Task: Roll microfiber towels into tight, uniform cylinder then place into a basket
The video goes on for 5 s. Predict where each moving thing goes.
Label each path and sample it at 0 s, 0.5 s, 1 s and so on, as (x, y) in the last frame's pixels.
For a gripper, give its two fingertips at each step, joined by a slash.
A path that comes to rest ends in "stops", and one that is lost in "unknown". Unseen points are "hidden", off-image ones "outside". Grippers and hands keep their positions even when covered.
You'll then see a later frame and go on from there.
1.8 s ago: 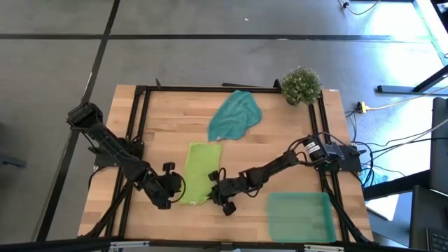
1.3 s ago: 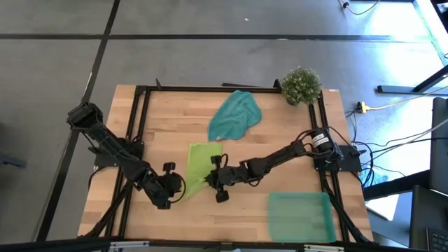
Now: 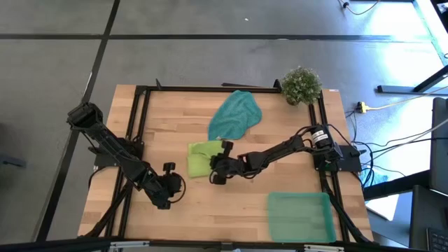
robot's left gripper: (181, 187)/(181, 191) (181, 187)/(181, 191) (182, 186)/(181, 190) (182, 186)/(181, 190) (182, 186)/(181, 190) (182, 186)/(181, 190) (183, 183)/(183, 187) (184, 183)/(183, 187) (184, 183)/(184, 187) (186, 182)/(186, 187) (191, 177)/(191, 181)
robot's right gripper: (211, 157)/(211, 157) (213, 158)/(213, 158) (213, 163)/(213, 162) (212, 164)/(213, 160) (212, 162)/(213, 155) (210, 158)/(211, 152) (216, 170)/(216, 164) (212, 174)/(211, 168) (218, 175)/(217, 168) (219, 176)/(218, 170) (218, 173)/(218, 173)

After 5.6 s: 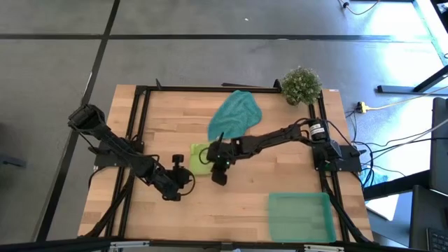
robot's left gripper: (192, 176)/(192, 180) (193, 168)/(193, 173) (193, 168)/(193, 172) (196, 156)/(197, 159) (197, 153)/(198, 157) (197, 153)/(197, 156) (196, 154)/(197, 158) (196, 155)/(196, 158) (195, 155)/(196, 158) (195, 155)/(195, 159) (200, 156)/(200, 160)
robot's right gripper: (212, 172)/(212, 172) (212, 169)/(212, 169) (214, 157)/(214, 157) (215, 155)/(215, 155) (215, 155)/(215, 155) (214, 155)/(215, 154) (212, 158)/(214, 156) (216, 170)/(216, 166) (219, 157)/(220, 153) stops

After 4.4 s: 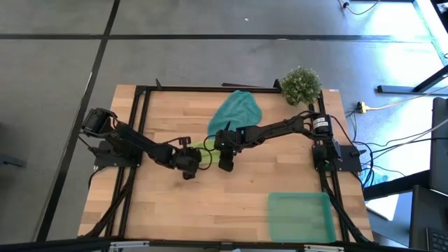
robot's left gripper: (196, 155)/(196, 159) (197, 153)/(197, 157) (199, 154)/(199, 158) (198, 156)/(198, 159) (198, 156)/(198, 160) (198, 156)/(198, 160) (196, 158)/(196, 162) (188, 164)/(187, 168) (190, 164)/(189, 168) (196, 156)/(196, 160) (195, 164)/(195, 168)
robot's right gripper: (221, 157)/(222, 153) (221, 157)/(222, 152) (220, 157)/(222, 152) (219, 163)/(219, 158) (221, 159)/(221, 154) (221, 158)/(221, 153) (221, 165)/(221, 164) (219, 167)/(219, 167) (218, 156)/(218, 156) (218, 158)/(218, 158) (214, 165)/(214, 165)

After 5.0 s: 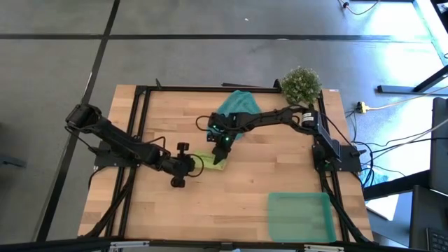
lime green microfiber towel: (209, 160) (209, 162) (210, 160) (206, 166) (207, 166) (208, 167) (208, 166) (207, 168) stops
robot's right gripper: (214, 165)/(214, 165) (213, 166)/(213, 166) (212, 165)/(212, 165) (213, 163)/(213, 163) (217, 164)/(217, 164) (216, 167)/(217, 165) (216, 163)/(218, 160) (218, 169)/(217, 165) (223, 167)/(223, 162) (241, 167)/(241, 162) (243, 163)/(244, 159)

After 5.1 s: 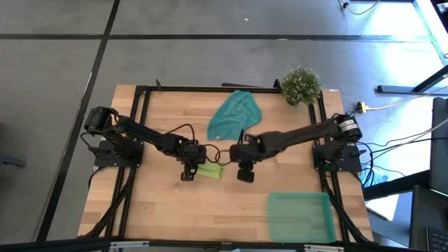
robot's left gripper: (196, 166)/(196, 166) (195, 169)/(195, 169) (195, 171)/(195, 171) (196, 170)/(196, 170) (196, 170)/(196, 170) (196, 169)/(196, 170) (196, 166)/(196, 167) (197, 162)/(197, 164) (197, 165)/(196, 167) (198, 159)/(197, 164) (203, 174)/(200, 178)
robot's right gripper: (240, 165)/(241, 160) (219, 179)/(219, 173) (219, 167)/(220, 162) (219, 177)/(218, 172) (217, 181)/(216, 176) (212, 188)/(211, 183) stops

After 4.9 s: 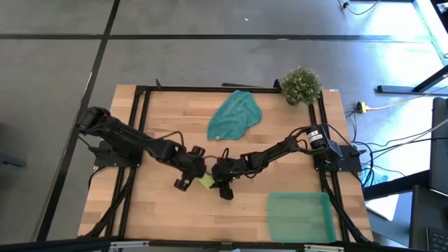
robot's left gripper: (201, 171)/(199, 176) (205, 173)/(203, 177) (205, 173)/(202, 177) (205, 173)/(203, 178) (205, 173)/(203, 178) (205, 173)/(203, 177) (205, 171)/(203, 175) (197, 160)/(196, 165) (190, 153)/(190, 158) (184, 151)/(184, 156) (187, 162)/(187, 167)
robot's right gripper: (212, 187)/(212, 182) (213, 187)/(212, 182) (216, 185)/(215, 181) (213, 183)/(213, 178) (210, 180)/(209, 175) (213, 184)/(213, 179) (217, 184)/(217, 179) (217, 183)/(217, 178) (217, 178)/(217, 173) (215, 197)/(214, 192) (214, 189)/(213, 184)

